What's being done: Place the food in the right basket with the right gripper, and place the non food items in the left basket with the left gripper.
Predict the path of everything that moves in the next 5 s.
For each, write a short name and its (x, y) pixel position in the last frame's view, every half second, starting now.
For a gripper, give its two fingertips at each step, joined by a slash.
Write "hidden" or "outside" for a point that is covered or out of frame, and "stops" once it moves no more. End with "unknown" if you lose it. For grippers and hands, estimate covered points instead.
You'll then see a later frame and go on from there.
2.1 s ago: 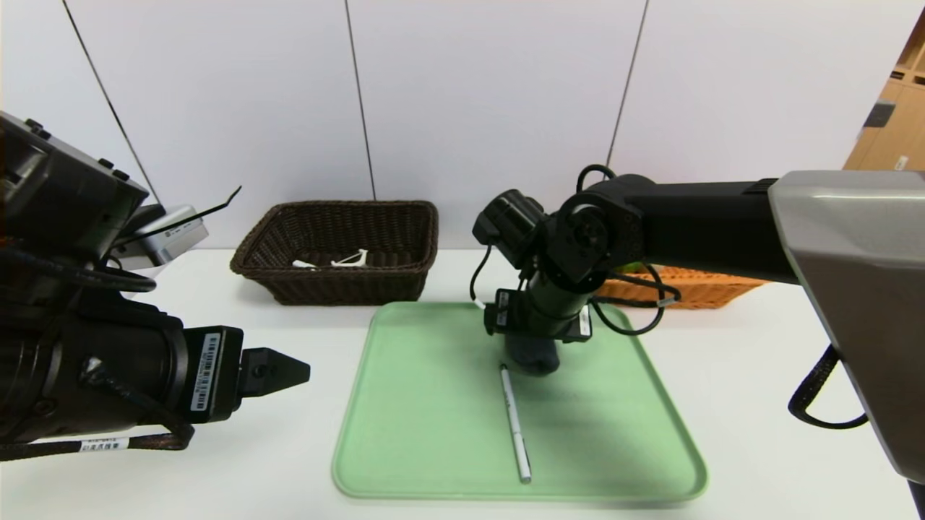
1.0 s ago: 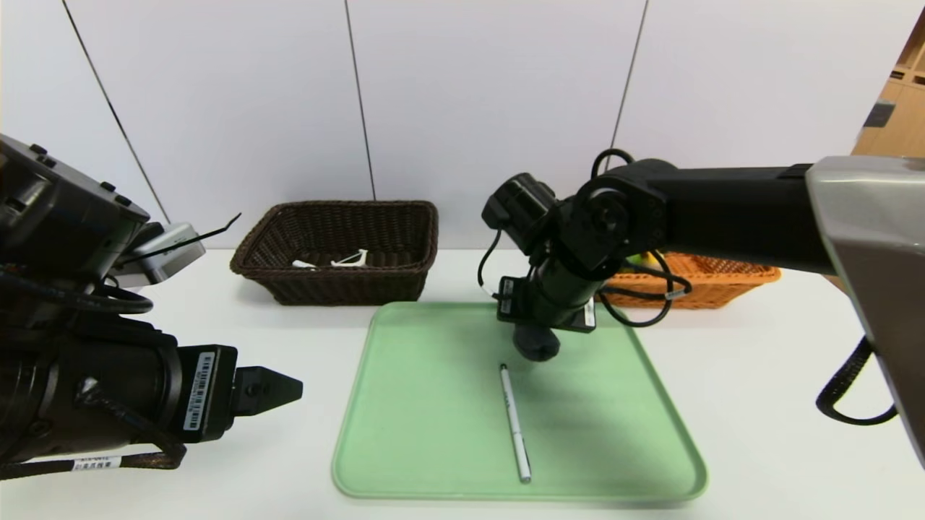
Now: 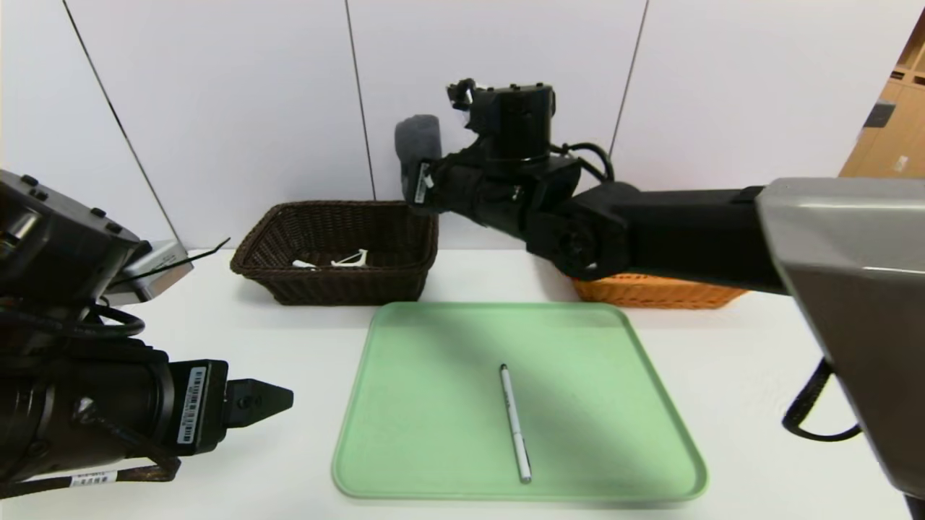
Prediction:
rolled grey cloth: (419, 159) (387, 203) (389, 233) (389, 256) (389, 257) (389, 257) hidden hidden hidden hidden hidden
robot's left gripper: (184, 403)/(282, 397) (170, 432)/(268, 429) (159, 441)/(259, 438) (147, 427)/(248, 424) (153, 327)/(259, 317) (288, 291)/(385, 275) (405, 319)/(492, 312) (449, 364)/(534, 367) (460, 384)/(543, 387) (466, 397)/(546, 399) (467, 403)/(546, 406)
robot's right gripper: (421, 170)/(429, 171) (386, 213)/(392, 213) (381, 221)/(415, 219) (382, 150)/(434, 155) (510, 107)/(578, 117) (679, 280)/(760, 276) (750, 287)/(839, 291) (748, 211)/(832, 220) (751, 235)/(835, 245) (749, 251)/(831, 261) (745, 258)/(826, 267)

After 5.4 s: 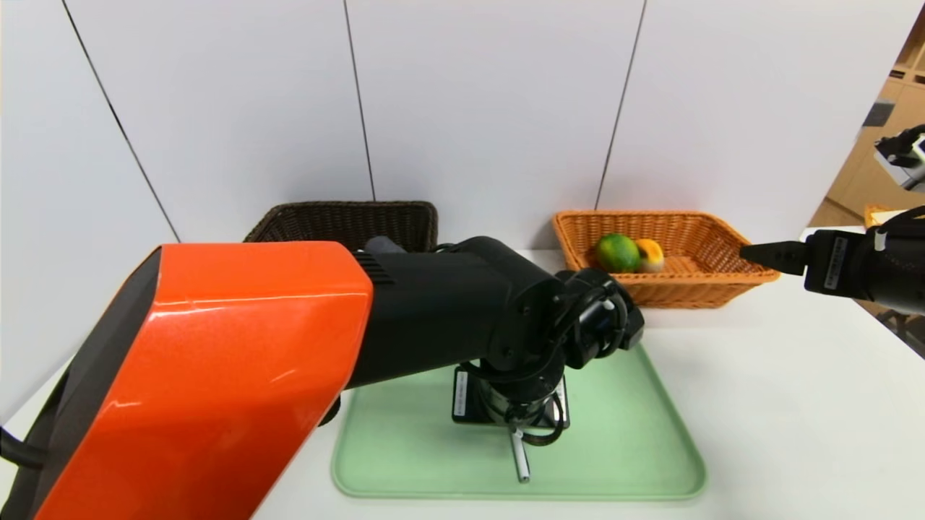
white pen: (515, 423) (512, 425) (530, 370) (412, 253) (323, 196) (302, 224) (301, 244) (306, 264) stops
robot's left gripper: (483, 410)/(530, 412) (512, 421)/(514, 421) (528, 371)/(530, 371) (431, 203)/(432, 202) (318, 189)/(320, 188) (304, 227)/(305, 227) (310, 239)/(311, 238) (292, 246)/(319, 224) (194, 161)/(259, 135) outside outside
robot's right gripper: (750, 256)/(833, 265) (755, 250)/(838, 259) (761, 259)/(845, 268) (760, 257)/(844, 263) (748, 260)/(831, 264) (748, 262)/(830, 266) (746, 264)/(829, 267) (747, 266)/(829, 269) (769, 291)/(855, 276) (830, 356)/(924, 337) outside

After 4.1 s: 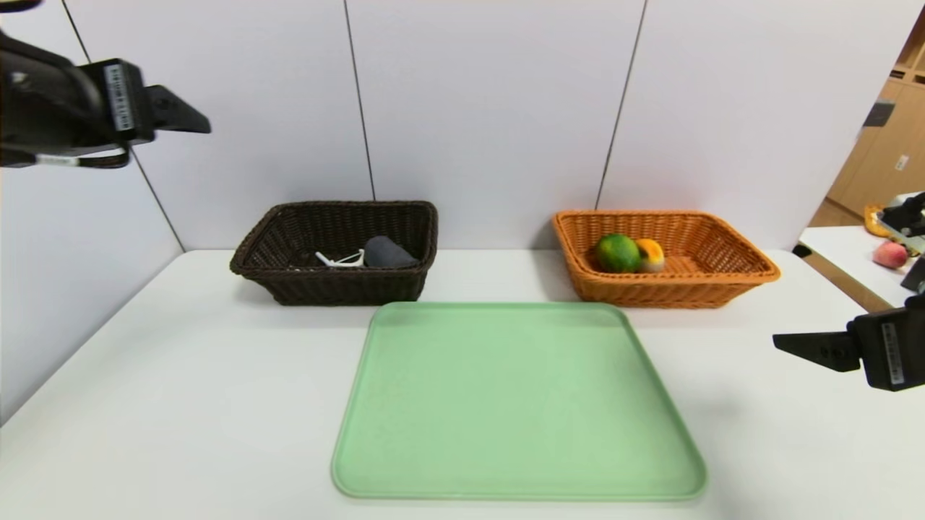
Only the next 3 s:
robot's left gripper: (135, 147)/(217, 127) outside outside outside outside outside outside
robot's right gripper: (782, 332)/(867, 314) (862, 364)/outside outside outside outside (868, 408)/outside outside

